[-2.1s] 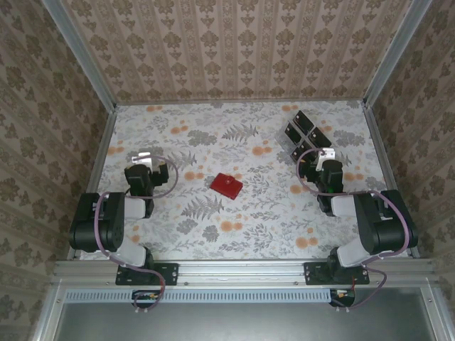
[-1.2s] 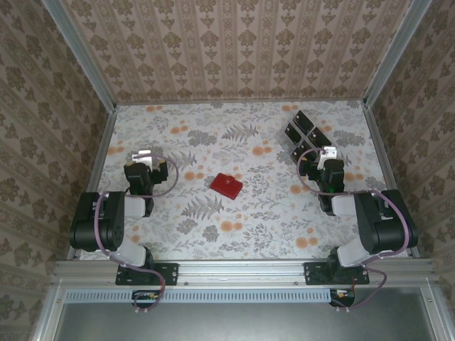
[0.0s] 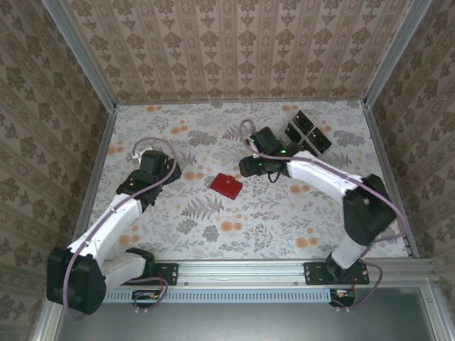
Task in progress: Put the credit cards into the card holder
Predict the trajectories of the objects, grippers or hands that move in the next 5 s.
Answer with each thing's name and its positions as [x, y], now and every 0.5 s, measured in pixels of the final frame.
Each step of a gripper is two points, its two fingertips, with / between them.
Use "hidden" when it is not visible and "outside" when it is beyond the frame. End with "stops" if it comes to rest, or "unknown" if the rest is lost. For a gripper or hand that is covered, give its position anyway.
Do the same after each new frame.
robot's left gripper: [147, 175]/[171, 165] [152, 180]/[174, 169] [158, 181]/[180, 170] [159, 182]/[181, 170] [159, 182]/[180, 170] [160, 182]/[182, 170] [165, 179]/[186, 167] [170, 178]/[190, 166] stops
robot's right gripper: [244, 169]/[258, 165] [239, 169]/[253, 164] [230, 177]/[241, 171] [226, 180]/[234, 173] [225, 183]/[235, 176] [232, 180]/[240, 177] [230, 183]/[241, 185] [228, 177]/[239, 175] [231, 185]/[241, 180] [234, 183]/[239, 181] [236, 180]/[236, 180]

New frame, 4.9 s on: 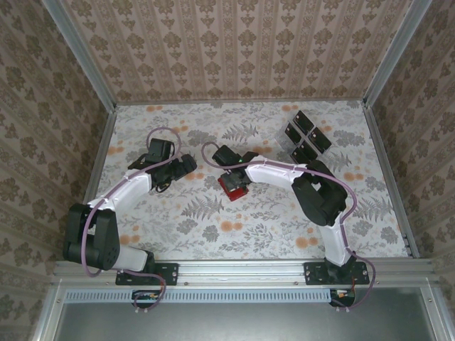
red card holder: [232, 186] [228, 180] [225, 177] [223, 176] [223, 175] [223, 173] [224, 174] [225, 182] [223, 182] [221, 183] [221, 188]
robot's left gripper: [171, 178]/[191, 166] [185, 174]/[203, 162] [203, 171]/[215, 160] [214, 169]/[217, 166] [214, 162]/[214, 162] [216, 161]/[216, 160] [216, 160]/[216, 159] [206, 174]/[218, 168] [205, 173]/[219, 168] [207, 178]/[209, 177] [207, 182]/[207, 182]
robot's right gripper: [236, 181]/[236, 181] [232, 173]/[232, 173] [228, 171]/[228, 171] [226, 170]/[226, 170] [243, 168]/[243, 168] [235, 170]/[245, 170] [240, 171]/[240, 171] [235, 171]/[235, 171] [235, 171]/[235, 171] [240, 176]/[240, 176] [246, 186]/[251, 187]

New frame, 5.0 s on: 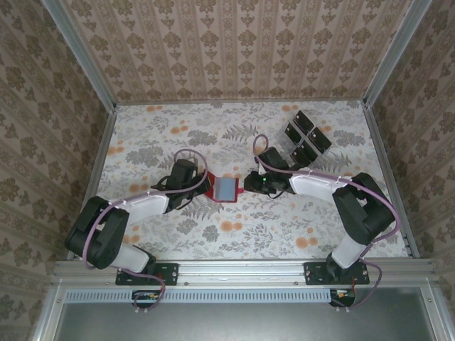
robot's left gripper: [207, 182]/[207, 182] [194, 187]/[206, 183] [185, 190]/[200, 186] [184, 195]/[198, 192] [184, 193]/[198, 191] [181, 190]/[197, 189] [182, 184]/[199, 182] [180, 194]/[196, 193] [181, 193]/[196, 192] [183, 192]/[197, 191] [181, 187]/[197, 185]
robot's right gripper: [246, 186]/[251, 187] [247, 179]/[257, 181] [226, 181]/[236, 183] [222, 186]/[232, 188] [228, 187]/[237, 189] [228, 186]/[238, 187] [225, 177]/[235, 178] [224, 182]/[233, 181] [223, 185]/[232, 184] [217, 186]/[225, 186] [215, 185]/[224, 186]

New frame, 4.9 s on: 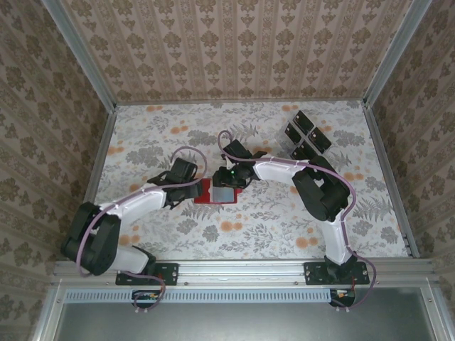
robot's left gripper: [181, 189]/[197, 187] [189, 189]/[205, 187] [199, 191]/[215, 191] [201, 194]/[217, 195] [199, 196]/[214, 196] [199, 196]/[214, 196] [199, 196]/[214, 196] [198, 195]/[214, 195] [197, 191]/[213, 191] [197, 193]/[213, 193] [197, 196]/[214, 196]

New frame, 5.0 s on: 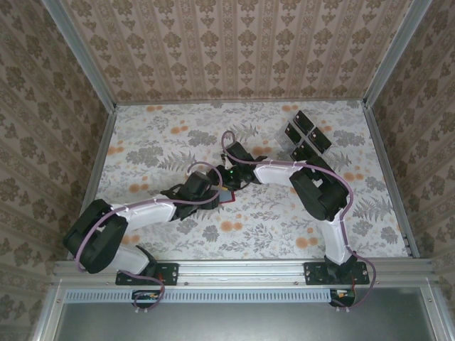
robot's left gripper: [197, 196]/[214, 196] [198, 195]/[213, 196] [198, 195]/[211, 195] [198, 195]/[211, 195] [198, 195]/[211, 195] [197, 194]/[212, 194] [170, 185]/[189, 179] [172, 189]/[191, 184] [175, 185]/[198, 180] [183, 181]/[206, 177] [184, 182]/[207, 178]
robot's right gripper: [208, 183]/[218, 187] [207, 183]/[217, 187] [214, 173]/[224, 176] [218, 178]/[228, 182] [214, 180]/[224, 183] [211, 181]/[221, 184] [194, 183]/[205, 185] [193, 188]/[203, 190] [229, 140]/[240, 143] [270, 141]/[281, 141] [275, 136]/[282, 134]

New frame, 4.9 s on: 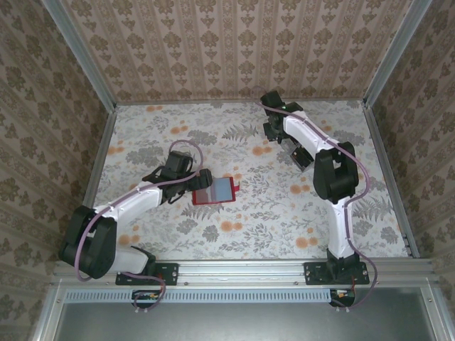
black credit card: hidden hidden hidden hidden hidden hidden [245, 140] [221, 174] [216, 183] stops
robot's left gripper: [184, 182]/[207, 178] [185, 181]/[207, 177] [185, 181]/[208, 176] [186, 181]/[208, 177] [186, 181]/[208, 176] [186, 181]/[209, 176] [178, 182]/[202, 177] [165, 190]/[190, 185] [169, 196]/[193, 193] stops
robot's right gripper: [275, 136]/[282, 134] [278, 139]/[284, 137] [281, 142]/[285, 140] [282, 141]/[285, 140] [283, 139]/[284, 139] [280, 131]/[280, 131] [251, 137]/[251, 137] [223, 178]/[223, 178] [220, 183]/[220, 183] stops

